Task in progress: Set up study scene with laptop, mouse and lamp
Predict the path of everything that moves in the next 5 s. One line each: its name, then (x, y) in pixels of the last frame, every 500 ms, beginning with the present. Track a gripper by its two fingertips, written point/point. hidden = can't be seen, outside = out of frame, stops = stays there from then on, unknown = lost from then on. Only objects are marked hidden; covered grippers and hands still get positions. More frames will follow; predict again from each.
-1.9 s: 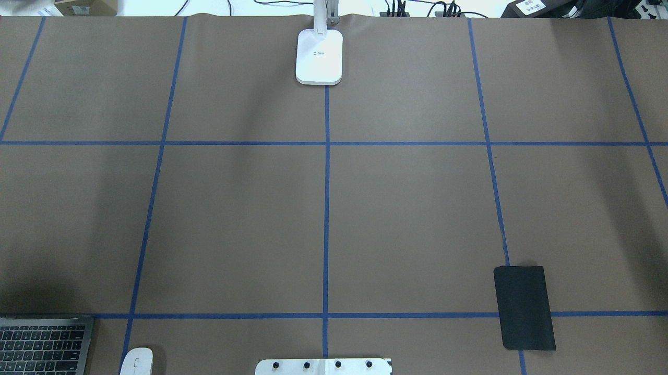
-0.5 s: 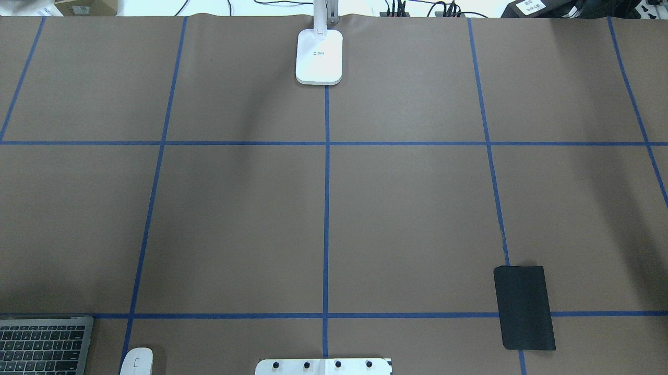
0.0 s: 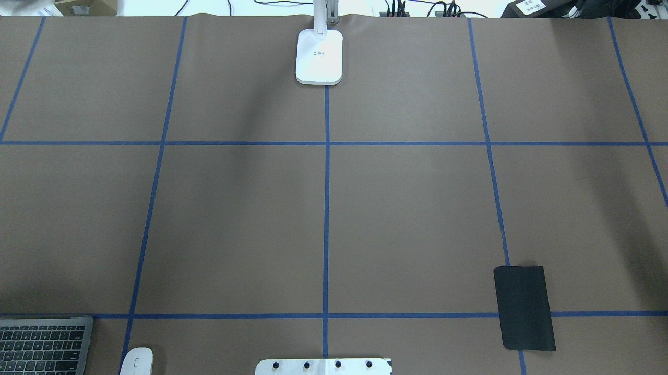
robot's left gripper: outside outside (9, 237)/(15, 268) (28, 259)/(28, 295) (43, 270)/(39, 310) (33, 286)/(25, 329) (25, 293)/(16, 337) (24, 299)/(11, 345) (14, 304)/outside (12, 301)/outside (3, 300)/outside

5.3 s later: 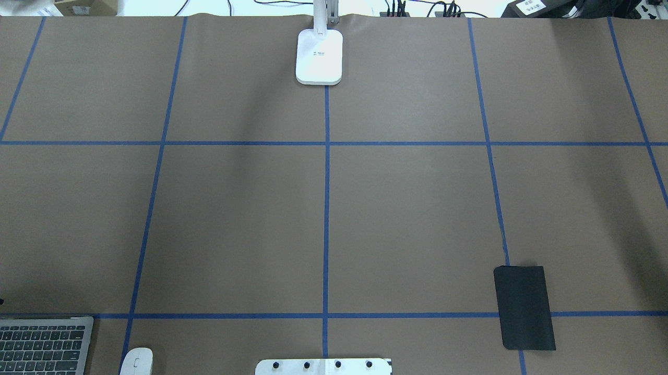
grey open laptop: (17, 363) (16, 364) (16, 368) (21, 368) (21, 361) (24, 342) (34, 314) (51, 281) (79, 229) (114, 179) (149, 158)
robot's left gripper: outside outside outside outside outside outside outside outside (27, 173)/(27, 176) (89, 115)/(89, 119) (149, 95)/(149, 98)

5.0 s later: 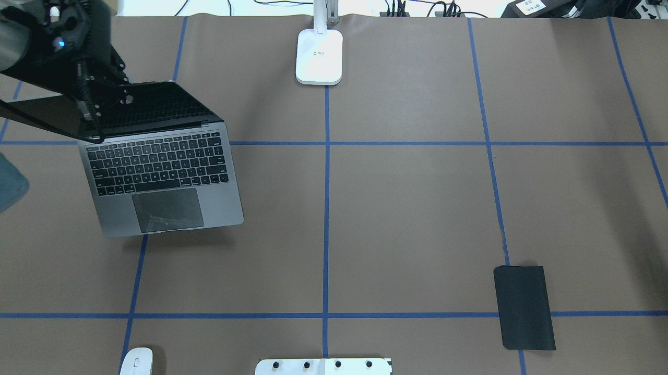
grey open laptop: (149, 157) (193, 154) (218, 146) (219, 141) (232, 137) (240, 134) (237, 135) (238, 134) (242, 131) stops
robot's left gripper: (149, 95)/(149, 98) (206, 96)/(206, 99) (238, 88)/(238, 90) (241, 82)/(241, 85) (263, 78)/(263, 81) (267, 77)/(267, 80) (263, 78)/(263, 80) (267, 78)/(267, 80) (271, 76)/(271, 79) (272, 66)/(271, 87) (261, 61)/(262, 91)

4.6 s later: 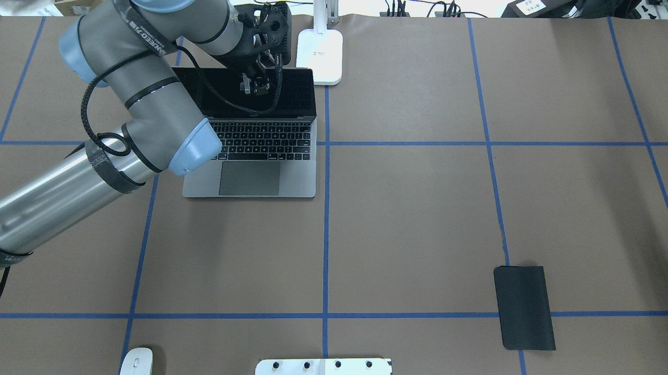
robot's left gripper: (272, 64)/(271, 86) (249, 62)/(251, 97) (148, 82)/(162, 125) (67, 137)/(102, 162) (44, 173)/(89, 179) (35, 183)/(80, 187) (29, 188)/(73, 192) (27, 189)/(71, 193) stops
robot's right gripper: outside outside (651, 163)/outside (579, 212)/(617, 212) (543, 261)/(583, 262) (544, 293)/(584, 292) (530, 301)/(563, 298) (532, 312)/(557, 310) (535, 316)/(558, 314) (540, 313)/(553, 313) (538, 311)/(553, 311)

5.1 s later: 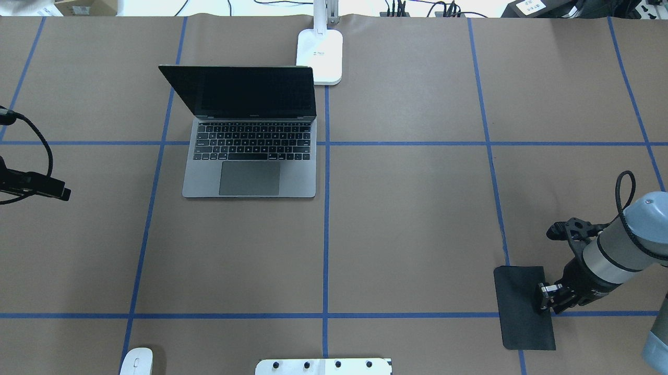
black mouse pad: (524, 308) (523, 308) (517, 300) (506, 264) (495, 229) (459, 188) (420, 164) (388, 153) (385, 154) (385, 154) (385, 161)
robot's left gripper: (23, 190)/(67, 195) (22, 191)/(65, 196) (19, 193)/(63, 198) (19, 193)/(62, 198) (20, 196)/(65, 196) (24, 218)/(70, 214) (44, 268)/(94, 262) (76, 330)/(127, 321) (95, 356)/(145, 348) (97, 360)/(147, 353) (99, 363)/(148, 356)
robot's right gripper: (538, 311)/(553, 310) (532, 307)/(548, 306) (530, 302)/(533, 302) (528, 291)/(530, 291) (513, 241)/(514, 241) (466, 174)/(468, 174) (409, 150)/(412, 150) (385, 142)/(388, 141) (383, 145)/(385, 144) (382, 144)/(385, 143) (385, 147)/(392, 144)

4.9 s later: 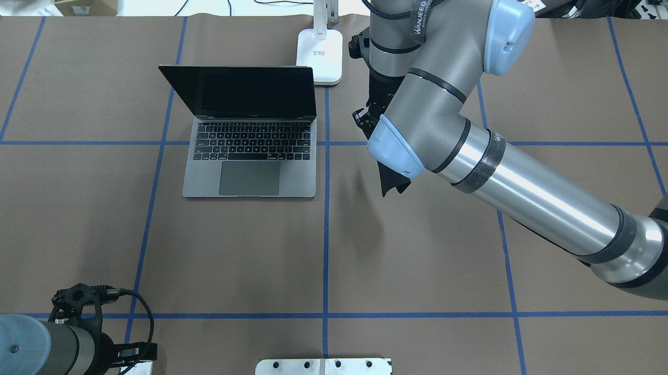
black mouse pad: (387, 157) (380, 170) (373, 181) stops
white computer mouse: (136, 370) (137, 370) (138, 371) (138, 371) (138, 372) (142, 373) (146, 372) (151, 355) (157, 333) (214, 254) (254, 196)
robot's left gripper: (98, 362)/(148, 355) (103, 369)/(151, 364) (112, 370)/(158, 367) (116, 372)/(158, 368) (121, 373)/(156, 371) outside/(158, 373) (132, 374)/(162, 371) (135, 360)/(165, 358) (148, 317)/(177, 316) (207, 246)/(236, 245) (240, 192)/(268, 190)
robot's right gripper: (385, 146)/(390, 144) (377, 148)/(402, 141) (370, 148)/(412, 135) (371, 148)/(413, 135) (373, 148)/(414, 134) (375, 149)/(417, 134) (376, 149)/(418, 134) (380, 148)/(421, 133) (385, 146)/(425, 131) (402, 147)/(442, 132) (423, 136)/(464, 122)

